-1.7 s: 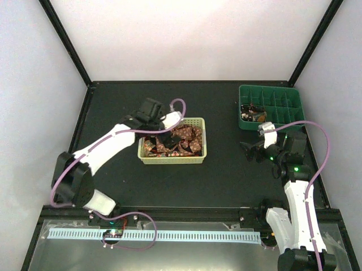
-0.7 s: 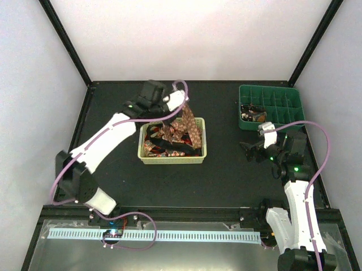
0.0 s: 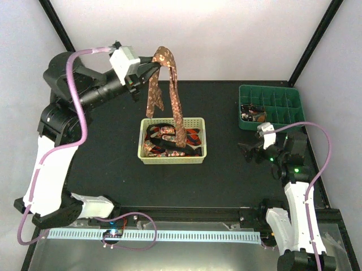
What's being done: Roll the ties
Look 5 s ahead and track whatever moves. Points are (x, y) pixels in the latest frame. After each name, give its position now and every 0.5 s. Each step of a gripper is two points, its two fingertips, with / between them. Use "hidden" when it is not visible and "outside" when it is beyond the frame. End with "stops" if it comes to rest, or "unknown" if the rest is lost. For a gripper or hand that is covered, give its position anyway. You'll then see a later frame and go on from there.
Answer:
brown floral tie: (168, 93) (183, 137) (199, 141) (208, 148) (216, 155) (220, 144) (217, 131) (213, 115) (212, 112) (211, 111) (202, 126)
pale yellow basket of ties: (173, 141) (173, 141) (173, 141) (173, 141) (173, 141) (173, 136) (174, 114) (173, 107) stops
left gripper: (161, 64)/(161, 59) (189, 104)/(189, 100) (204, 118)/(205, 114) (192, 145)/(193, 138) (178, 172)/(180, 163) (173, 171)/(177, 161) (173, 152)/(174, 147) (185, 155)/(184, 152) (194, 158)/(194, 151) (197, 151)/(196, 147) (171, 134)/(170, 132)
right gripper: (238, 145)/(240, 143) (223, 136)/(231, 110) (207, 133)/(215, 110) (211, 136)/(216, 123) (216, 139)/(217, 136) (220, 125)/(221, 122) (214, 109)/(215, 107) (211, 95)/(212, 92) (210, 90)/(211, 87) (208, 87)/(209, 85) (204, 109)/(205, 107)

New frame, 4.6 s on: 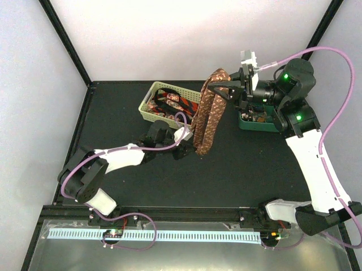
brown floral tie: (210, 110) (200, 130) (189, 153) (192, 156) (194, 158) (195, 159) (195, 159) (199, 160) (208, 162) (215, 161) (218, 162)
left gripper: (197, 149)/(197, 147) (164, 131)/(164, 128) (152, 157)/(153, 154) (152, 160)/(152, 157) (151, 163)/(151, 160) (150, 164)/(151, 161) (151, 163)/(151, 160) (152, 162)/(152, 160) (154, 162)/(155, 159) stops
right gripper: (208, 87)/(209, 84) (203, 115)/(204, 112) (204, 147)/(203, 143) (196, 148)/(197, 143) (189, 148)/(190, 143) (178, 150)/(180, 144) (172, 151)/(174, 146) (191, 150)/(192, 146) (249, 153)/(249, 149) (270, 164)/(270, 160) (278, 149)/(279, 146)

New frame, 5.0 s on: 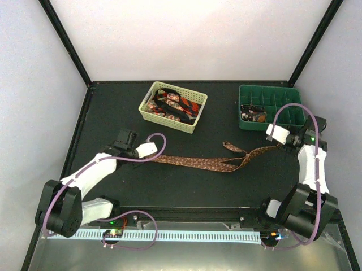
brown floral tie: (218, 161) (216, 163) (224, 164) (226, 165) (228, 168) stops
left gripper: (154, 160)/(155, 157) (150, 163)/(151, 160) (147, 162)/(148, 158) (152, 161)/(151, 157) stops
right gripper: (278, 147)/(279, 145) (278, 167)/(279, 164) (284, 150)/(287, 144) (256, 150)/(259, 145) (256, 152)/(259, 146) (255, 156)/(258, 152) (257, 161)/(260, 159) (270, 164)/(273, 161) (281, 168)/(284, 164) (286, 174)/(289, 168) (285, 175)/(286, 170)

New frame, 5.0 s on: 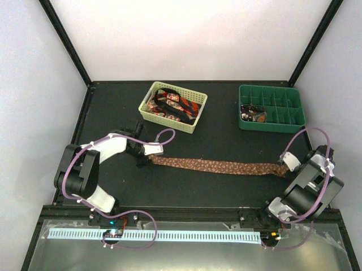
brown floral tie: (229, 167) (233, 163) (241, 162) (251, 162) (253, 163) (253, 163) (253, 163) (255, 164) (257, 163) stops
left gripper: (150, 161)/(151, 156) (154, 161)/(155, 157) (162, 161)/(163, 157) (172, 161)/(173, 156) (181, 154)/(180, 151) (182, 160)/(181, 155) (184, 163)/(182, 157) (185, 163)/(183, 157) (185, 164)/(184, 159) (185, 164)/(186, 160) (179, 165)/(180, 160)
right gripper: (284, 174)/(286, 171) (292, 166)/(293, 162) (302, 161)/(302, 157) (311, 160)/(311, 156) (284, 160)/(285, 155) (270, 166)/(271, 157) (267, 168)/(268, 160) (265, 169)/(266, 164) (264, 168)/(266, 164) (265, 166)/(266, 162) (263, 157)/(264, 152)

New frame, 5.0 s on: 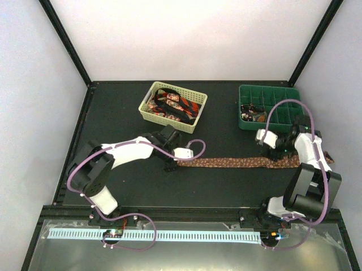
left gripper: (179, 165)/(180, 160) (178, 164)/(179, 160) (177, 165)/(178, 160) (178, 165)/(179, 160) (182, 162)/(183, 158) (195, 159)/(195, 155) (198, 159)/(198, 155) (202, 161)/(202, 157) (203, 163)/(203, 158) (198, 166)/(199, 158) (197, 165)/(198, 158)
right gripper: (262, 156)/(264, 151) (226, 150)/(228, 146) (203, 156)/(205, 150) (199, 160)/(200, 156) (200, 161)/(201, 157) (200, 161)/(201, 157) (207, 156)/(208, 149) (203, 157)/(204, 153) stops

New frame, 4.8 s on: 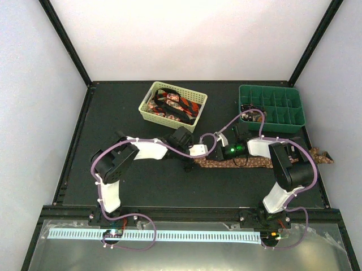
left gripper: (196, 166)/(198, 158) (198, 164)/(199, 158) (199, 163)/(200, 159) (198, 163)/(199, 159) (193, 164)/(194, 160) (190, 164)/(190, 160) (193, 164)/(193, 159) (196, 164)/(197, 160) (189, 166)/(191, 161) (192, 165)/(190, 160) (200, 163)/(197, 157)

